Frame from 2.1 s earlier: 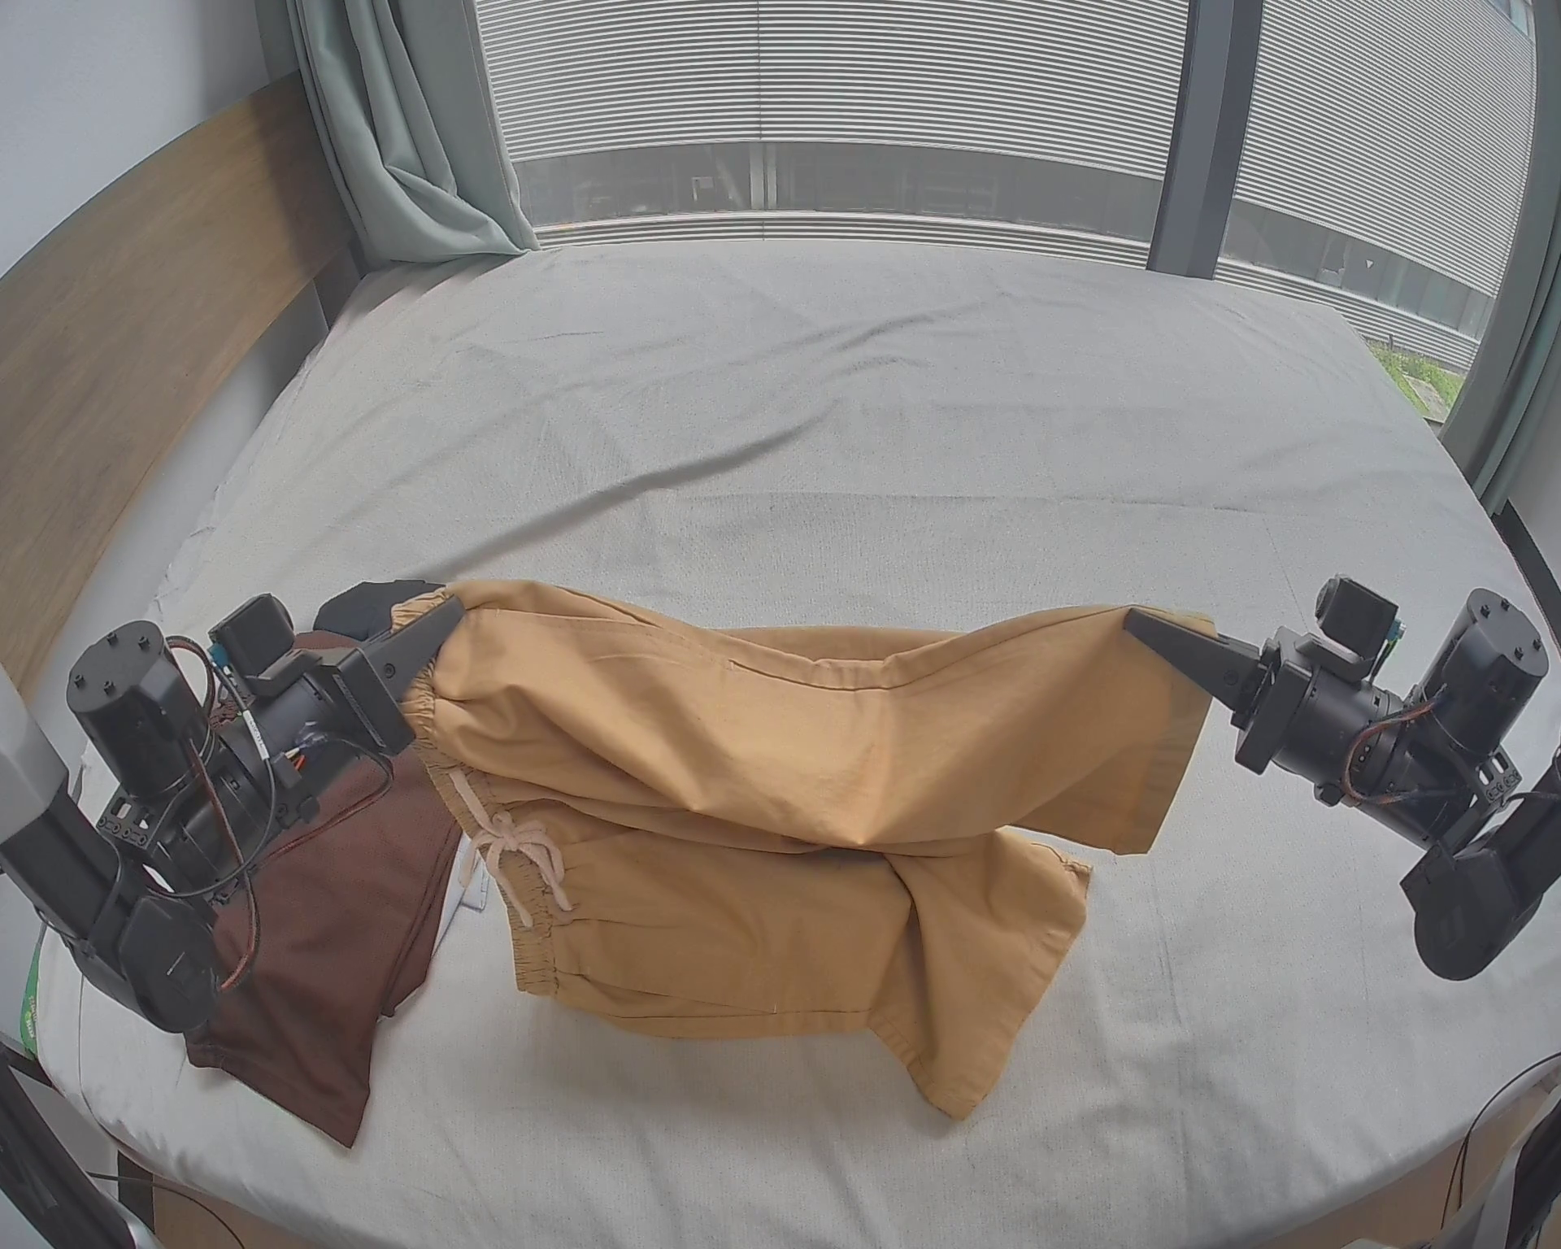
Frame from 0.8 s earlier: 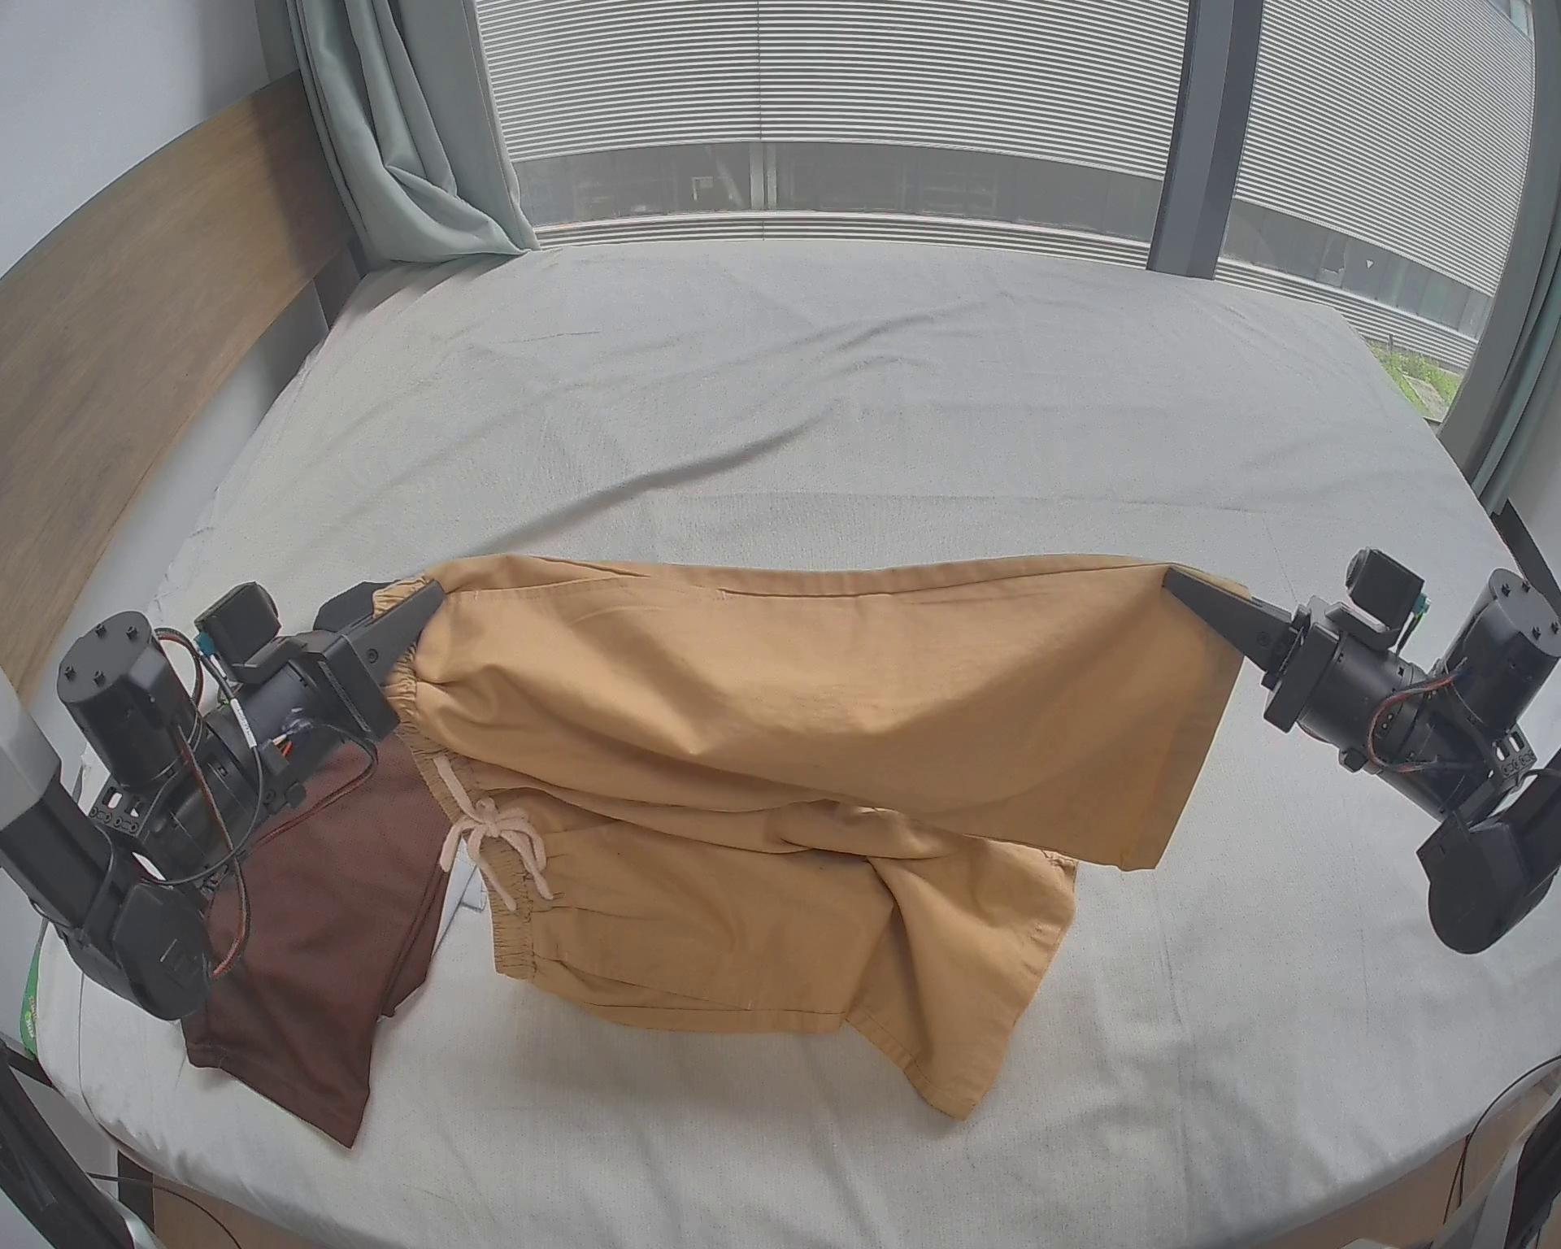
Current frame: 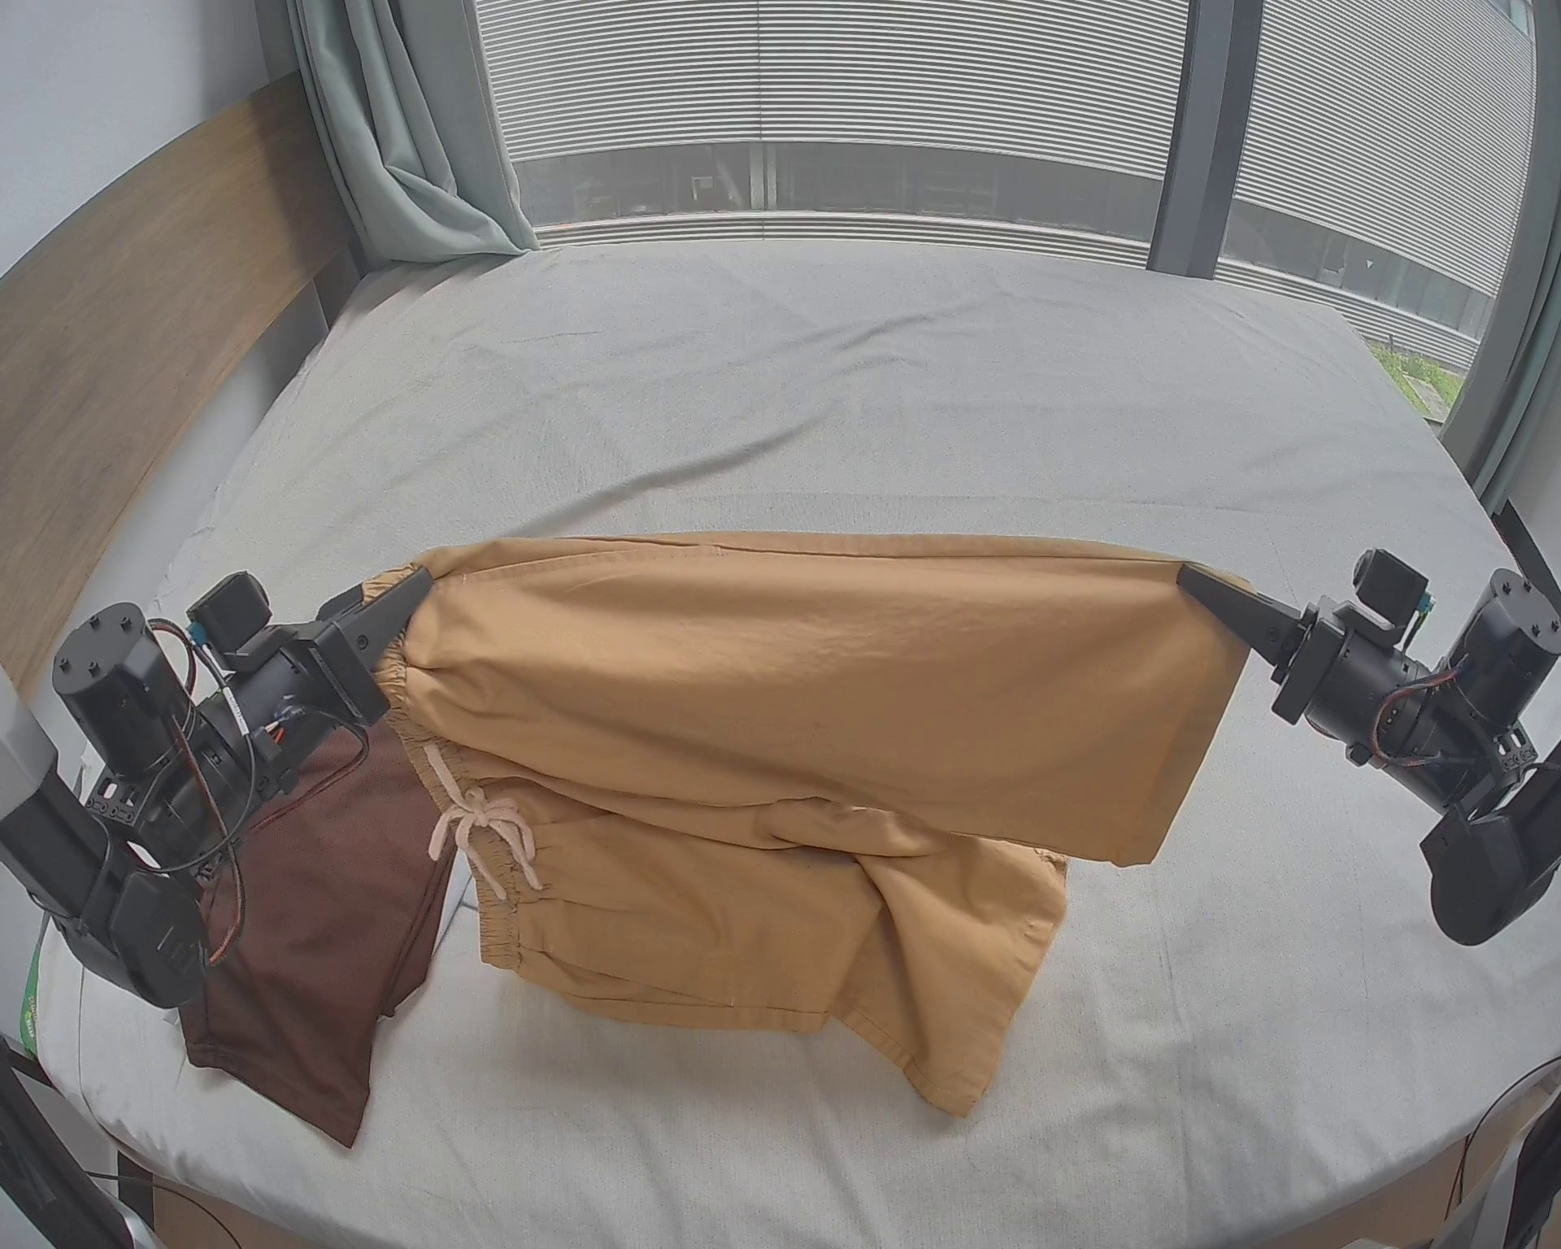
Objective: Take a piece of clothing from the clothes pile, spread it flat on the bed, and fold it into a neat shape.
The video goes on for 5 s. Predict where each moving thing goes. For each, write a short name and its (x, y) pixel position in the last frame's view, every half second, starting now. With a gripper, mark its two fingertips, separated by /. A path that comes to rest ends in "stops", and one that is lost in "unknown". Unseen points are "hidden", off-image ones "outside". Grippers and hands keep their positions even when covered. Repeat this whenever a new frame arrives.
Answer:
robot's left gripper: (417, 581)/(422, 581) (414, 581)/(419, 581) (421, 564)/(426, 563) (446, 567)/(451, 566) (468, 557)/(472, 557) (492, 557)/(497, 556) (502, 544)/(505, 541) (514, 561)/(518, 558) (518, 568)/(521, 565) (521, 576)/(524, 573) (506, 611)/(549, 566)
robot's right gripper: (1188, 569)/(1189, 569) (1185, 574)/(1186, 574) (1178, 584)/(1179, 583) (1163, 568)/(1164, 568) (1137, 558)/(1139, 558) (1121, 534)/(1123, 534) (1098, 543)/(1099, 544) (1084, 556)/(1086, 557) (1075, 570)/(1077, 570) (1070, 566)/(1072, 567) (1056, 569)/(1091, 572)

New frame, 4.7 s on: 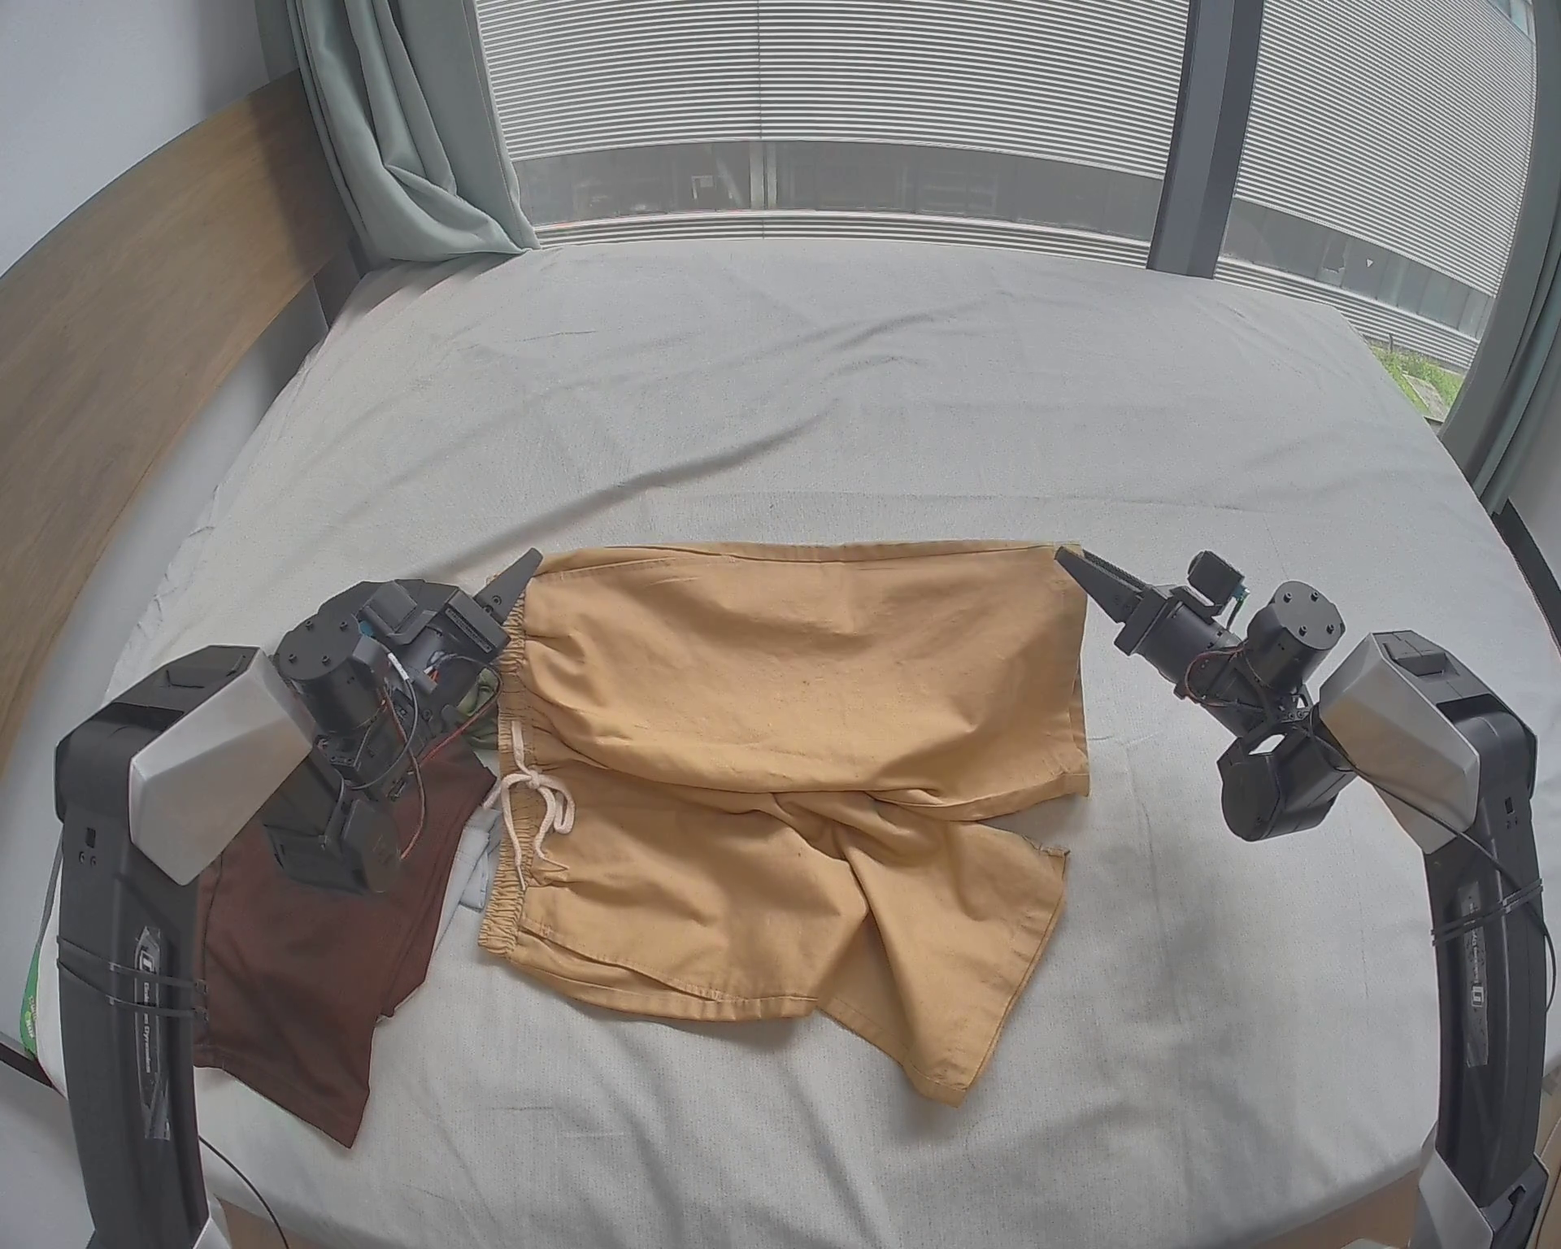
robot's left gripper: (514, 585)/(539, 560) (500, 626)/(545, 580) (467, 661)/(527, 624) (452, 667)/(517, 633) (451, 663)/(515, 629) (452, 665)/(516, 631) (454, 668)/(518, 634) (455, 671)/(520, 638) (453, 672)/(518, 639) (456, 727)/(525, 723) (441, 804)/(510, 829)
robot's right gripper: (1063, 552)/(1081, 553) (1052, 605)/(1091, 606) (1051, 710)/(1098, 707) (1047, 751)/(1095, 747) (1021, 793)/(1070, 786) (1024, 791)/(1075, 781) (1056, 784)/(1059, 783) (1081, 790)/(1083, 789) (1055, 804)/(1108, 791) (1085, 846)/(1138, 831) (1071, 877)/(1123, 865)

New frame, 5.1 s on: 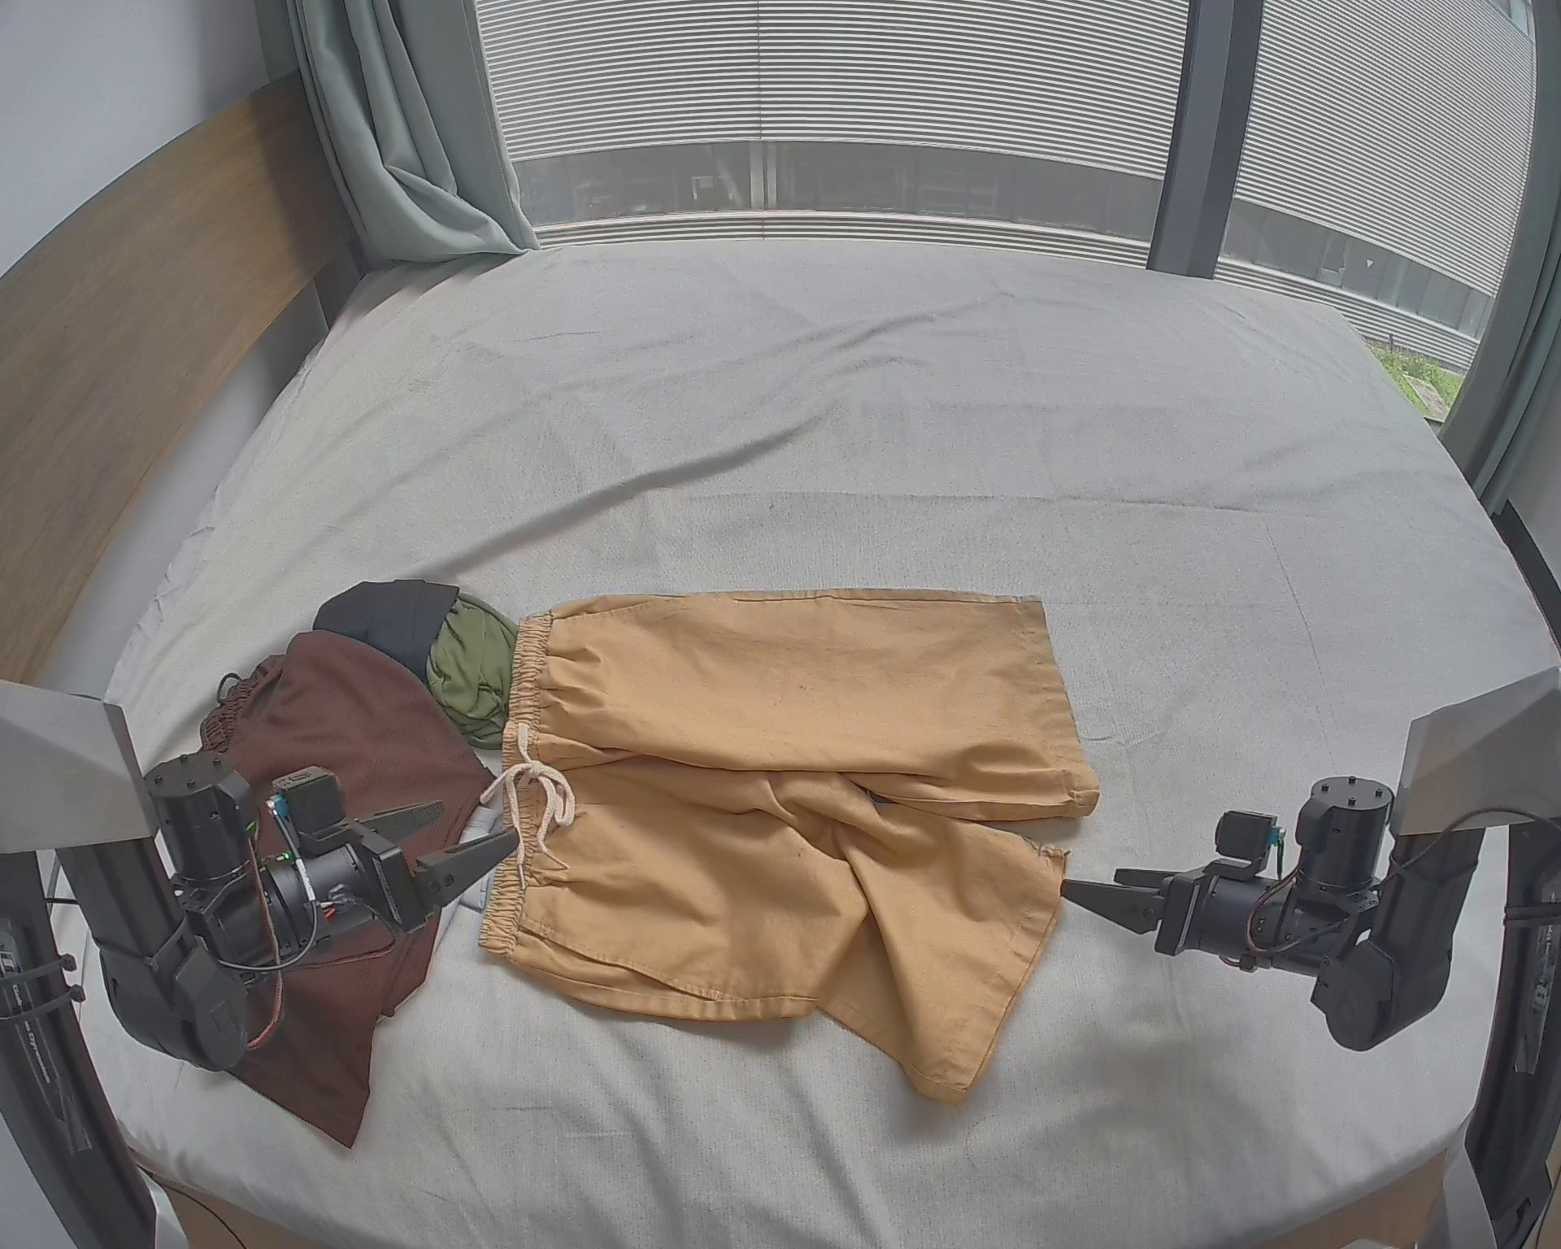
robot's left gripper: (444, 810)/(514, 839) (452, 827)/(523, 859) (453, 829)/(524, 861) (455, 831)/(525, 864) (460, 836)/(531, 869) (460, 839)/(531, 872) (462, 843)/(532, 876) (463, 845)/(533, 878) (466, 850)/(537, 883) (468, 855)/(538, 887) (476, 864)/(546, 896)
robot's right gripper: (1065, 883)/(1118, 871) (1032, 899)/(1084, 897) (1040, 898)/(1051, 897) (1067, 880)/(1069, 880) (1072, 844)/(1074, 844) (1043, 888)/(1097, 882) (1019, 1002)/(1071, 979) (983, 1051)/(1036, 1023) (980, 1062)/(1025, 1038) (1007, 1049)/(1009, 1048) (1047, 1039)/(1049, 1038)

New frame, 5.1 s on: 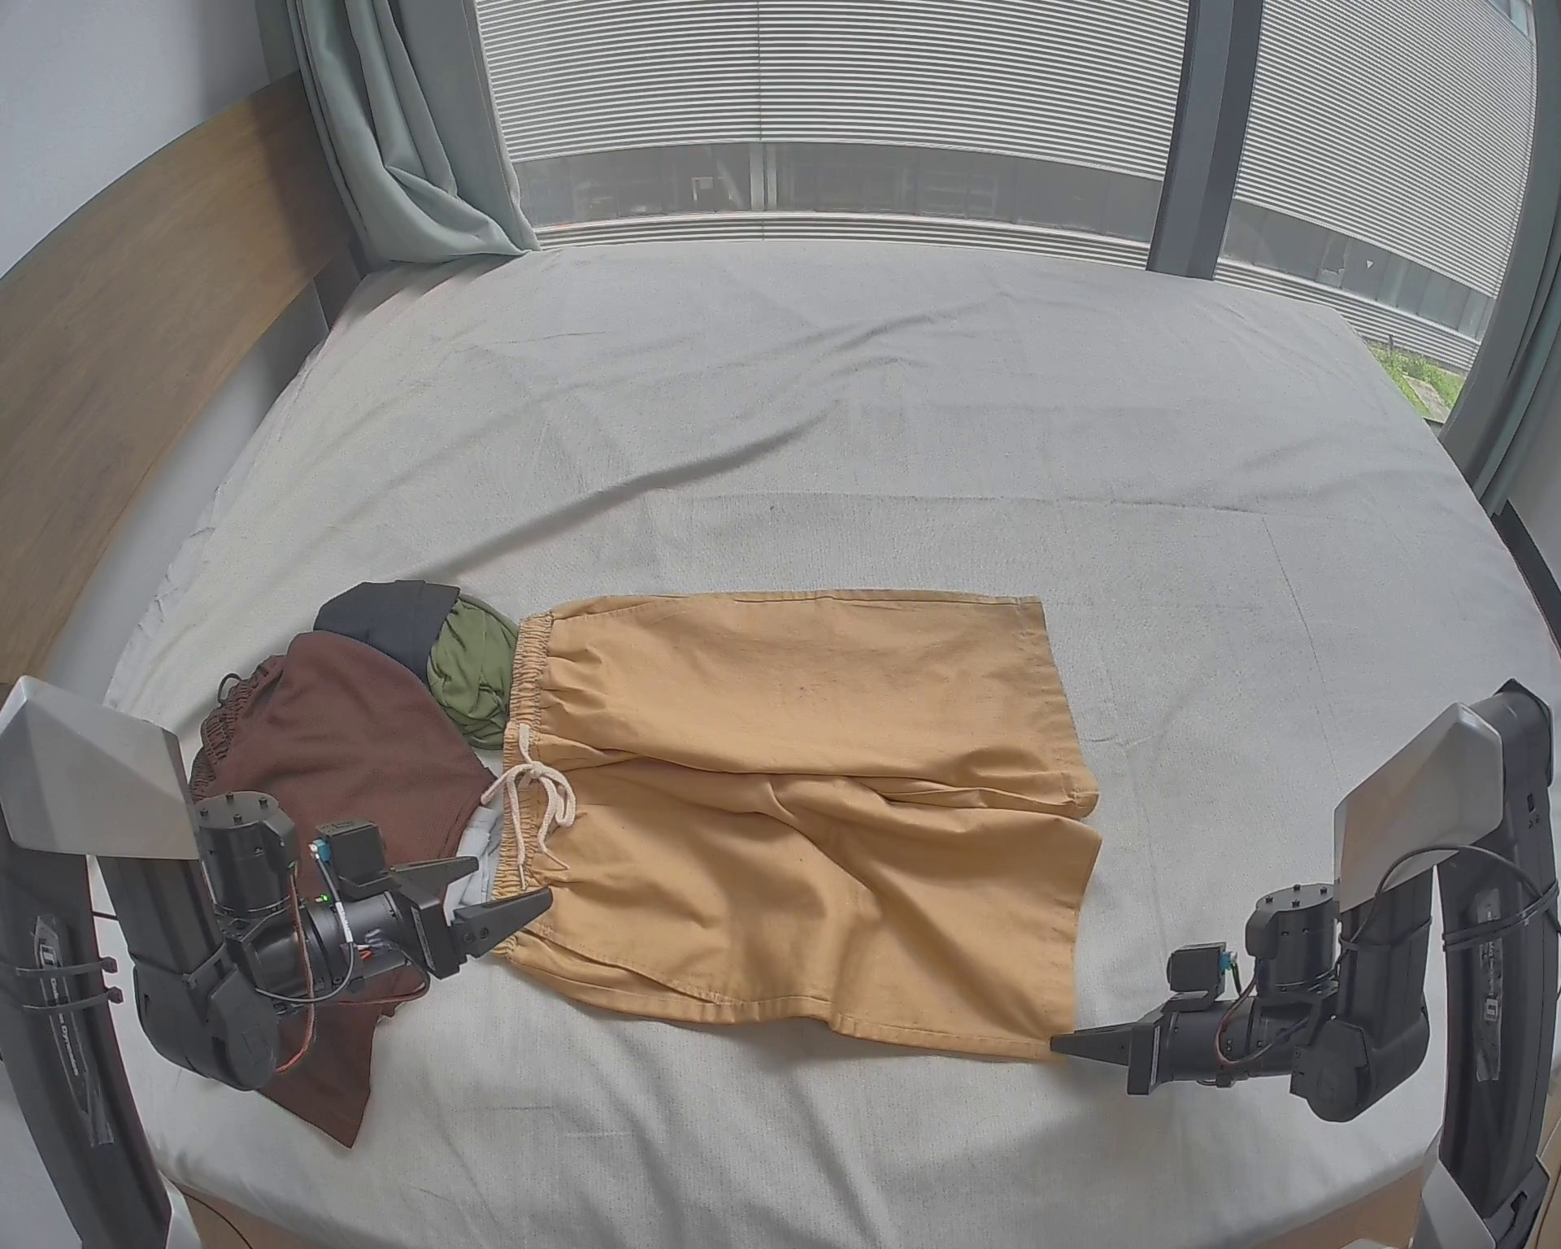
tan drawstring shorts: (800, 812) (801, 812) (802, 812) (803, 812) (804, 816) (807, 826) (807, 843) (807, 860) stops
robot's left gripper: (478, 865)/(548, 897) (489, 890)/(559, 924) (483, 900)/(554, 919) (484, 933)/(555, 950) (516, 943)/(524, 945) (507, 966)/(512, 967) (484, 1001)/(488, 1003) (483, 1023)/(488, 1025) (454, 1008)/(521, 1033) stops
robot's right gripper: (1054, 1039)/(1057, 1038) (1063, 1042)/(1065, 1041) (1062, 1040)/(1065, 1039) (1061, 1040)/(1064, 1039) (1063, 1042)/(1065, 1040) (1087, 1057)/(1090, 1056) (1119, 1078)/(1122, 1077) (1129, 1074)/(1131, 1072) (1094, 1044)/(1144, 1008) (1060, 929)/(1106, 904) (1041, 886)/(1087, 857)

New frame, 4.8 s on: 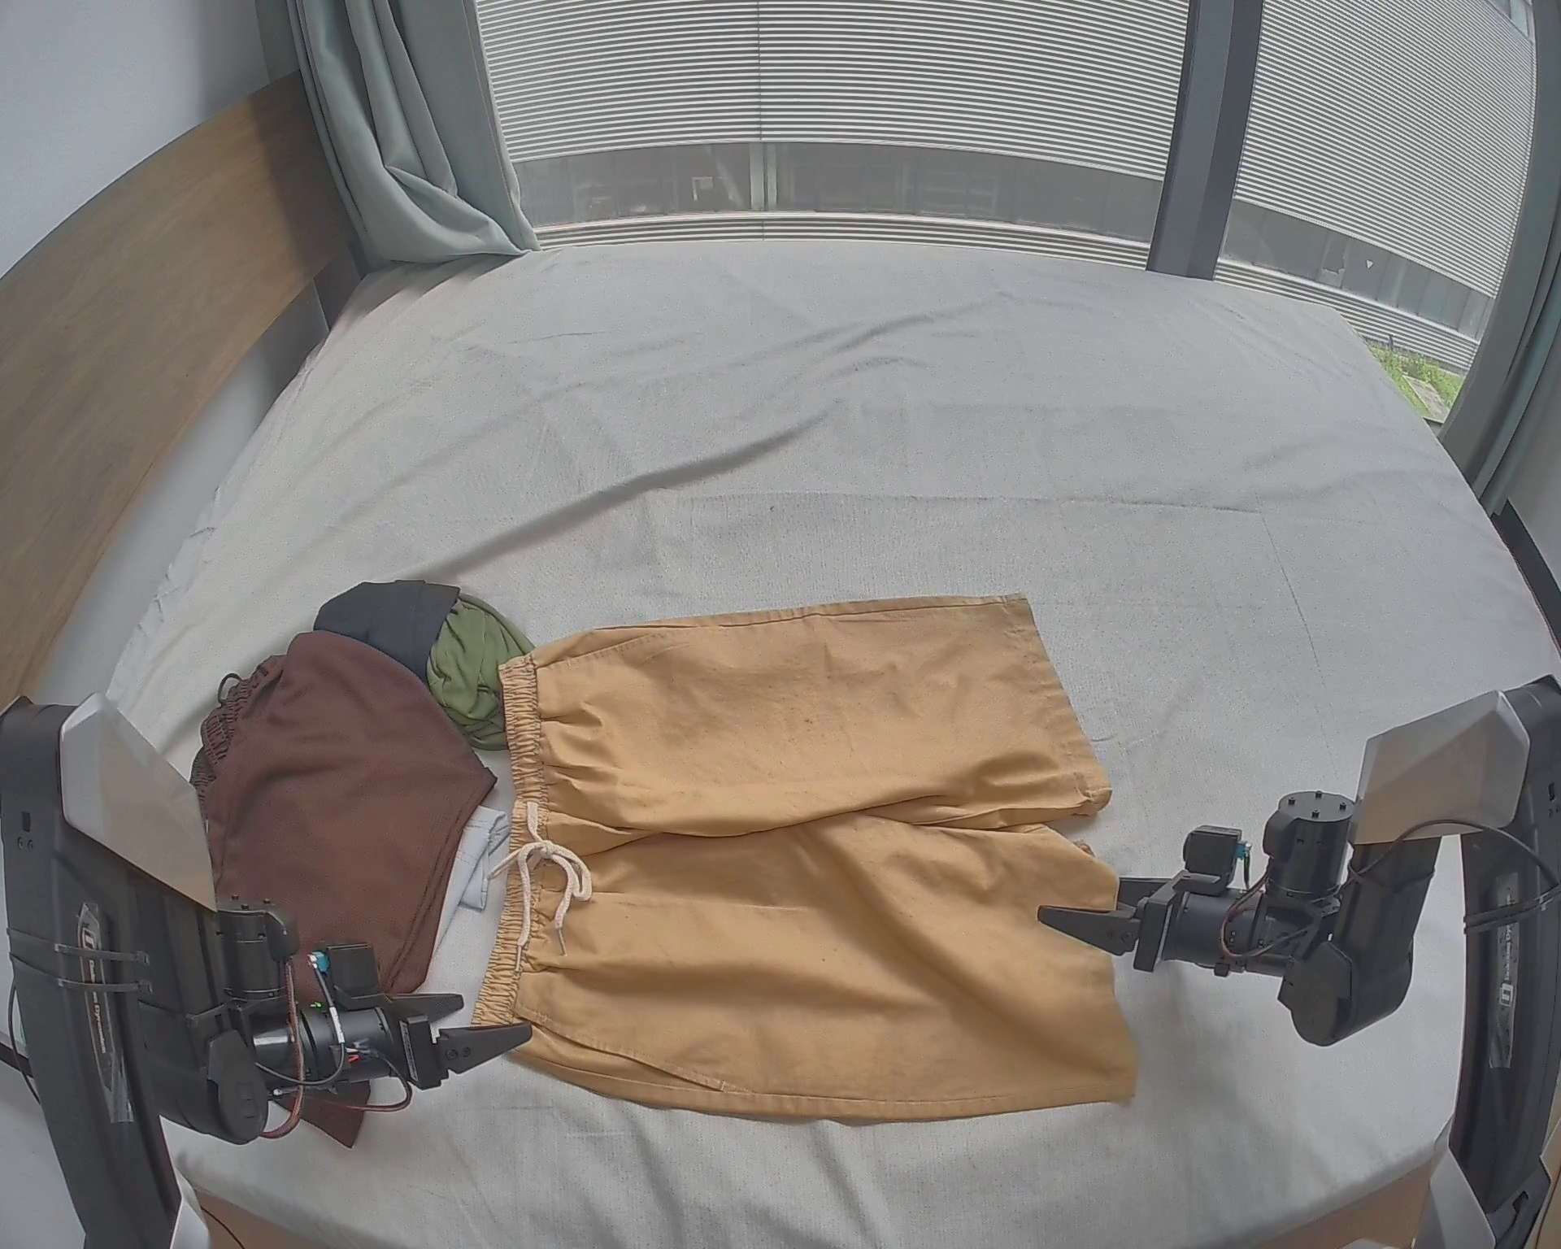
robot's left gripper: (461, 1005)/(527, 1033) (463, 1005)/(528, 1032) (463, 1005)/(528, 1033) (467, 1008)/(531, 1033) (481, 1010)/(544, 1030) (510, 1024)/(515, 1026) stops
robot's right gripper: (1043, 908)/(1088, 881) (1059, 851)/(1103, 826) (1080, 825)/(1125, 801) (1077, 835)/(1122, 803) (1076, 837)/(1120, 801) (1081, 867)/(1125, 829) (1091, 977)/(1138, 931) (1086, 1044)/(1135, 998) (1086, 1079)/(1135, 1036) (1078, 1100)/(1124, 1058) (1092, 1074)/(1104, 1064)

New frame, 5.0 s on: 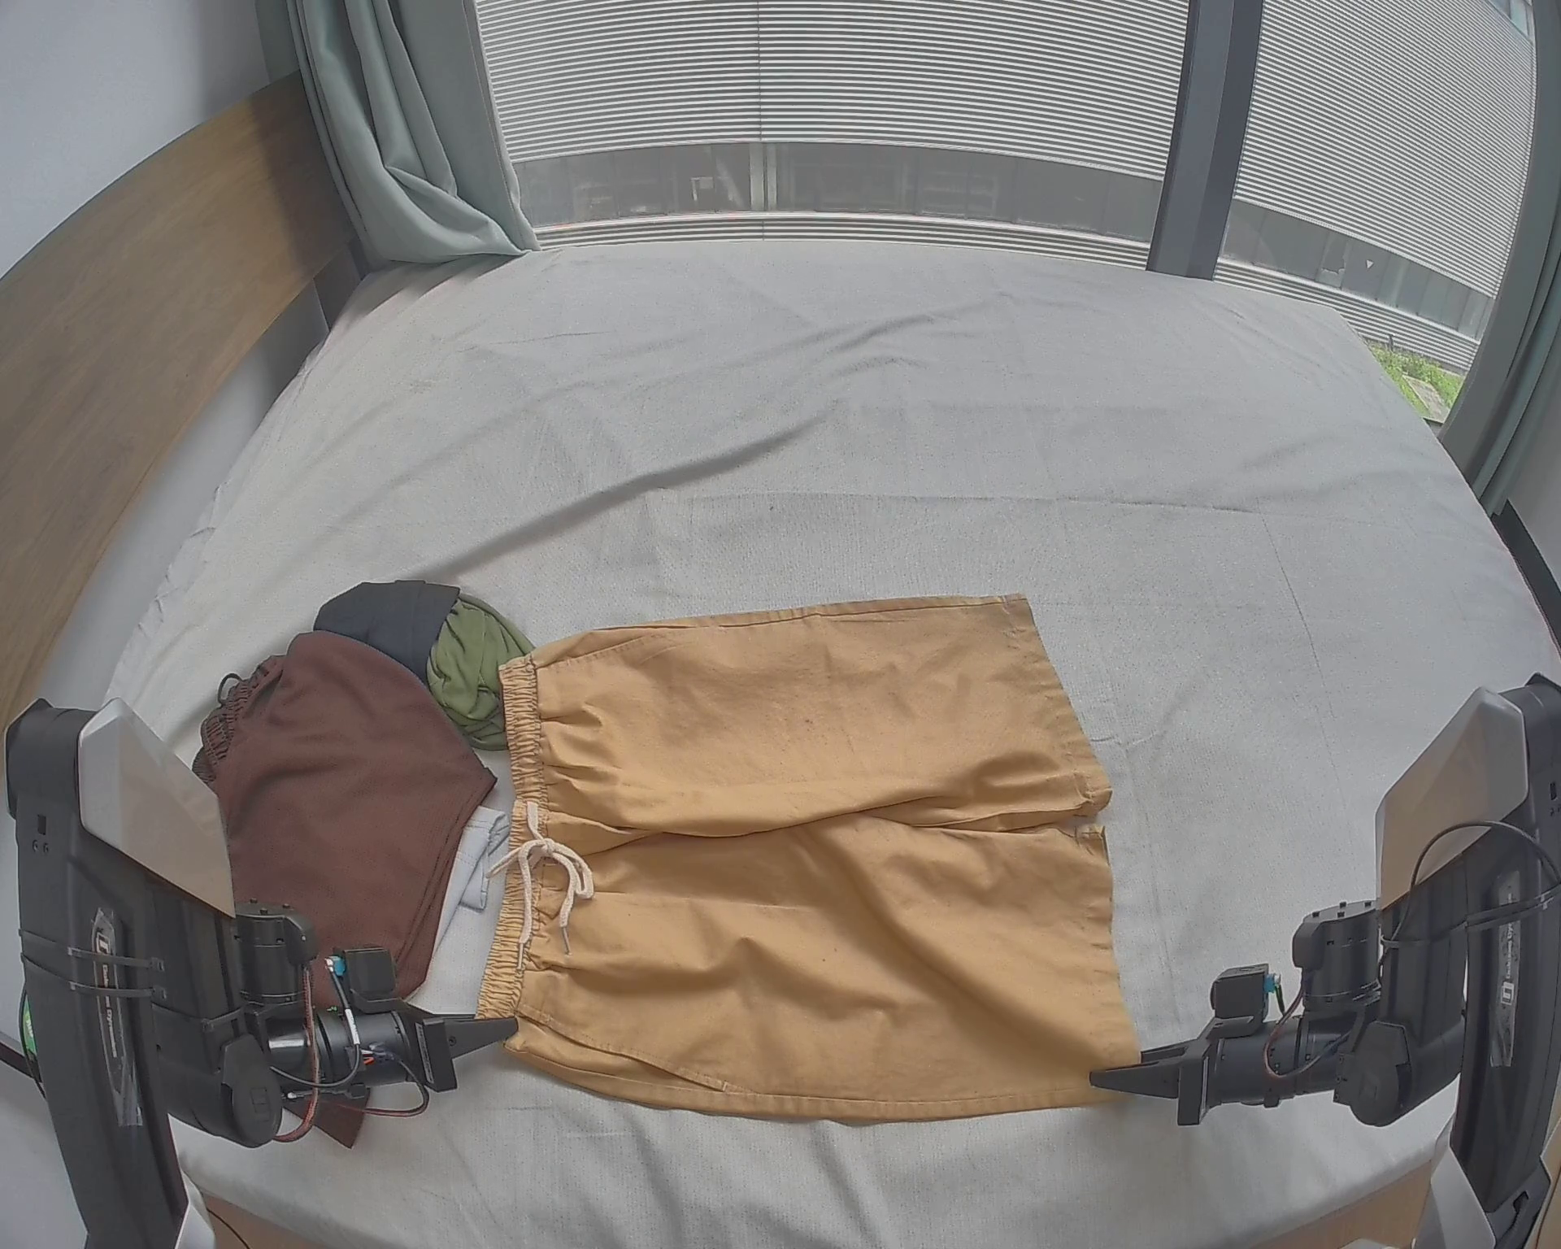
robot's left gripper: (509, 1026)/(514, 1028) (509, 1026)/(514, 1028) (509, 1027)/(514, 1028) (509, 1026)/(514, 1028) (504, 1043)/(508, 1046) (496, 1076)/(500, 1079) (494, 1046)/(498, 1049) (490, 986)/(493, 987) (484, 947)/(487, 948) (473, 913)/(476, 913) (468, 900)/(471, 900)
robot's right gripper: (1092, 1074)/(1104, 1064) (1096, 1074)/(1102, 1069) (1072, 1098)/(1118, 1057) (1097, 1083)/(1100, 1081) (1102, 1096)/(1104, 1094) (1108, 1092)/(1110, 1090) (1113, 1058)/(1115, 1055) (1118, 1011)/(1119, 1008) (1128, 957)/(1129, 955) (1145, 962)/(1146, 959) (1157, 958)/(1157, 954)

